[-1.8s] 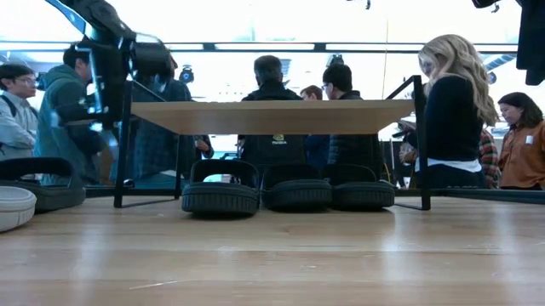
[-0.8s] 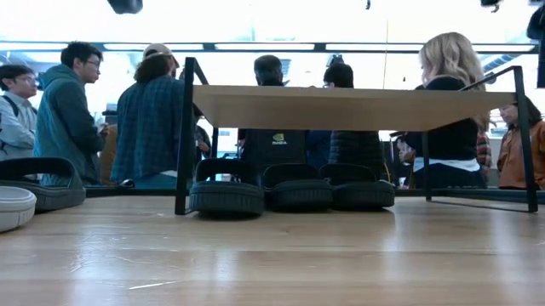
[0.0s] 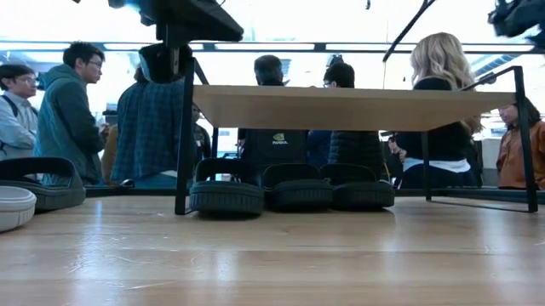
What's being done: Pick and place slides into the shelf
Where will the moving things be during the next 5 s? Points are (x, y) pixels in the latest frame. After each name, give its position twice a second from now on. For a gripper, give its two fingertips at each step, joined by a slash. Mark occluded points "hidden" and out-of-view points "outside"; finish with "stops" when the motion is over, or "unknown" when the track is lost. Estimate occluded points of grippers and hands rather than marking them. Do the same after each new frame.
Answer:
wooden shelf with black metal frame: (353, 132) (348, 133) (339, 135) (324, 136) (309, 136) stops
black slide sandal: (227, 188) (215, 188) stops
robot's left gripper: (246, 29)/(246, 28) (222, 68)/(222, 67) (219, 77)/(220, 76) (196, 78)/(197, 77) (181, 75)/(181, 74) outside outside outside (131, 29)/(132, 27) (160, 69)/(173, 51) (172, 97)/(185, 83)
robot's right gripper: outside (523, 96)/(542, 96) (497, 91)/(515, 93) (479, 97)/(496, 99) (447, 87)/(462, 90) (440, 54)/(454, 60) outside/(458, 17) (490, 34)/(506, 45) (490, 33)/(509, 42) stops

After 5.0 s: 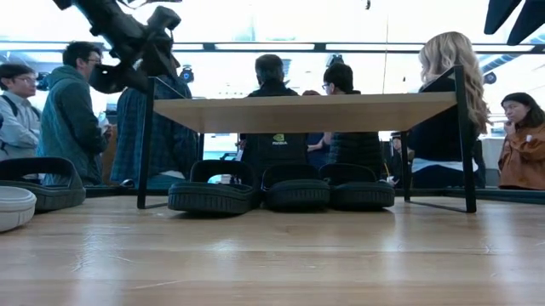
wooden shelf with black metal frame: (306, 136) (298, 132) (290, 129) (285, 126) (288, 125) (288, 125) (286, 125) (282, 126) (277, 127) (268, 128) (271, 128)
robot's left gripper: (172, 97)/(185, 83) (185, 110)/(197, 99) (187, 104)/(188, 102) (171, 101)/(173, 99) (173, 102)/(175, 100) (173, 102)/(174, 101) (171, 102)/(172, 100) (167, 102)/(168, 101) (158, 103)/(165, 96) (152, 99)/(164, 89) (142, 88)/(154, 76)
robot's right gripper: (490, 35)/(510, 44) (489, 35)/(510, 44) (488, 45)/(510, 52) (464, 55)/(485, 62) (439, 64)/(459, 70) (429, 77)/(442, 81) (416, 86)/(427, 89) (402, 92)/(410, 95) (392, 92)/(402, 96) (378, 93)/(389, 97) (369, 97)/(380, 101)

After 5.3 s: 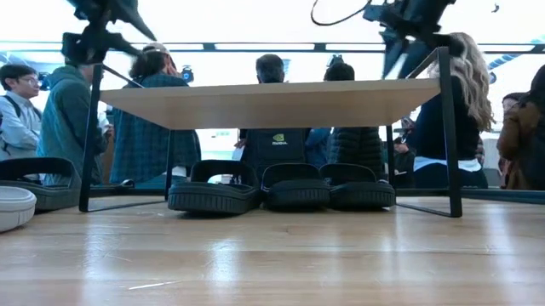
wooden shelf with black metal frame: (271, 128) (271, 128) (266, 128) (261, 128) (255, 128) stops
white slide sandal: (14, 208) (14, 208) (14, 208) (14, 208) (14, 208) (14, 208) (14, 208) (14, 208) (14, 209) (15, 207) (34, 98)
robot's left gripper: (153, 55)/(161, 40) (165, 51)/(167, 46) (160, 45)/(162, 40) (160, 47)/(162, 42) (157, 41)/(159, 36) outside outside outside outside outside outside
robot's right gripper: (384, 81)/(394, 84) (414, 98)/(416, 98) (396, 103)/(399, 104) (385, 102)/(388, 102) (383, 90)/(385, 90) (395, 39)/(398, 40) (449, 8)/(456, 19) outside/(488, 16) stops

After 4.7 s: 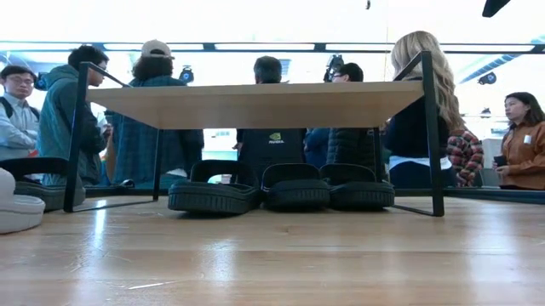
white slide sandal: (15, 205) (47, 27) (209, 10) (220, 15) (270, 31) (286, 56) (286, 64) stops
robot's left gripper: outside outside outside outside (266, 29)/(266, 29) (288, 66)/(288, 66) (287, 83)/(287, 83) (289, 83)/(294, 88) (291, 72)/(296, 77) (287, 59)/(293, 62) outside
robot's right gripper: outside/(487, 16) outside/(488, 16) outside/(488, 12) outside/(486, 11) outside outside outside outside outside outside outside

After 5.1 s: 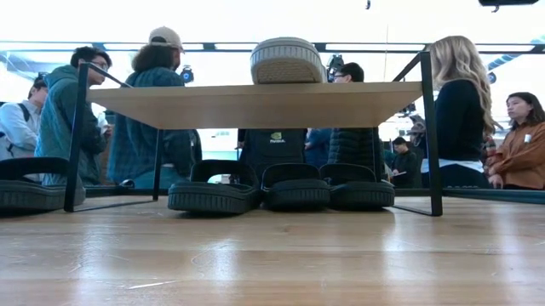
robot's right gripper: outside outside (296, 31)/(296, 31) (300, 48)/(300, 48) (306, 49)/(306, 49) outside outside outside outside outside outside

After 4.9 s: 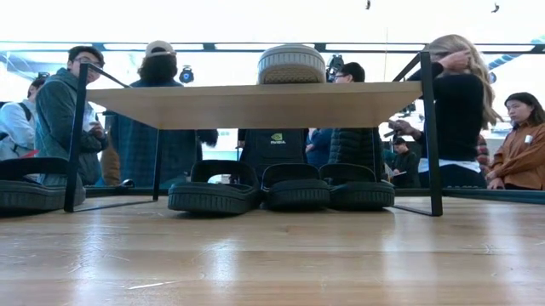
white slide sandal: hidden (189, 14) (199, 31) (200, 60) (207, 62) stops
robot's left gripper: outside outside (220, 28)/(220, 28) (226, 65)/(226, 65) (234, 70)/(234, 70) (237, 79)/(237, 79) (239, 84)/(240, 88) (235, 79)/(236, 82) (234, 74)/(235, 77) (235, 64)/(237, 71) (220, 29)/(222, 19)

